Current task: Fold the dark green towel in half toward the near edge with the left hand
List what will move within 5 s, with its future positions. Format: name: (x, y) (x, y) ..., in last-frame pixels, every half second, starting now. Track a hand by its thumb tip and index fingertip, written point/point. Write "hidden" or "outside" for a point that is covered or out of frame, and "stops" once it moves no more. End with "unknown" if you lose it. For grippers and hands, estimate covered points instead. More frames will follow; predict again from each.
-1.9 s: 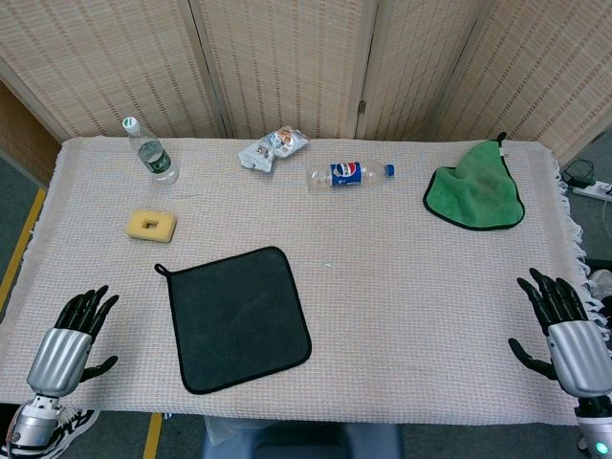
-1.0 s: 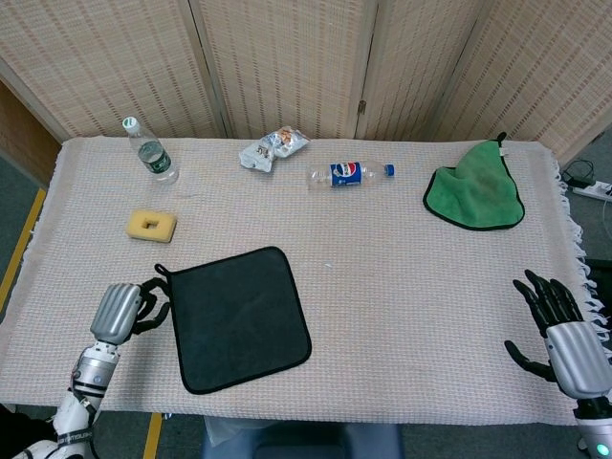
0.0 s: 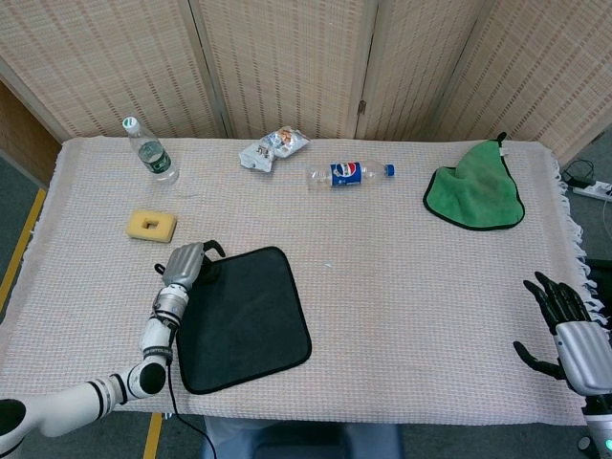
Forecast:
dark green towel with yellow underside: (238, 318) (238, 318) (238, 318) (238, 318) (238, 318) (239, 320) (240, 324) (242, 333) (244, 342) (245, 346) (244, 347)
left robot hand: (219, 270)/(225, 256) (225, 271)/(225, 256) (225, 272)/(224, 258) (225, 271)/(225, 256) (225, 269)/(225, 259) (226, 269)/(225, 264) (229, 285)/(230, 280) (234, 317)/(237, 312) (247, 345)/(250, 339) (251, 361)/(255, 355) (248, 368)/(252, 361)
right robot hand: (514, 342)/(524, 281) (521, 339)/(533, 277) (520, 339)/(532, 278) (520, 339)/(532, 278) (521, 339)/(533, 278) (519, 341)/(531, 279) (516, 345)/(526, 283) (512, 353)/(521, 291) (511, 359)/(520, 296) stops

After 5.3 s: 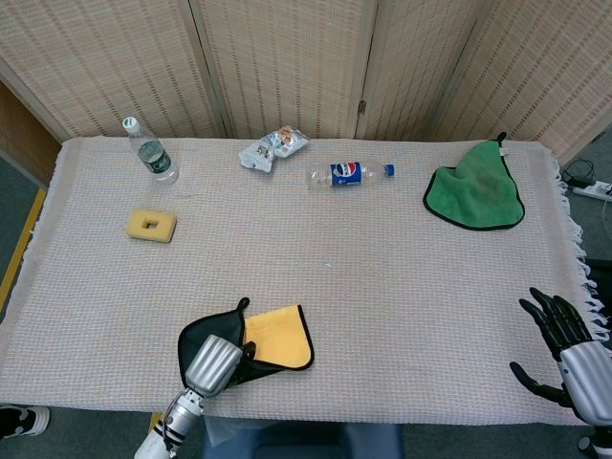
left robot hand: (247, 366)/(251, 360) (247, 359)/(256, 329) (222, 333)/(230, 310) (220, 328)/(227, 310) (221, 325)/(228, 309) (220, 325)/(225, 315) (220, 329)/(223, 324) (214, 343)/(217, 338) (199, 358)/(210, 336) (190, 362)/(209, 322) (198, 362)/(213, 335)

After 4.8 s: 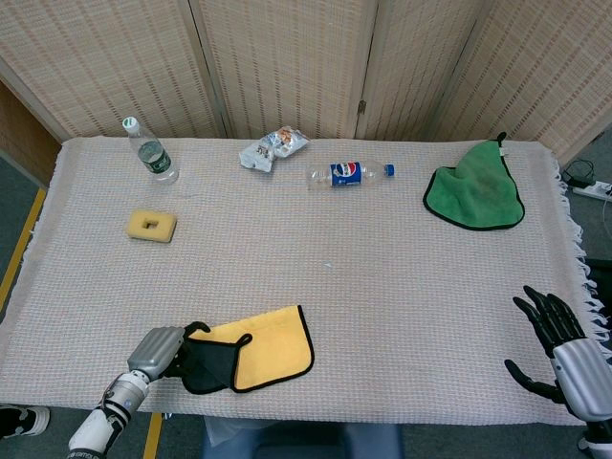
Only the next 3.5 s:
left robot hand: (195, 362)/(209, 331) (199, 367)/(210, 344) (186, 371)/(192, 356) (172, 367)/(180, 354) (190, 370)/(202, 345) (205, 373)/(216, 350) (194, 370)/(200, 352) (166, 358)/(175, 327)

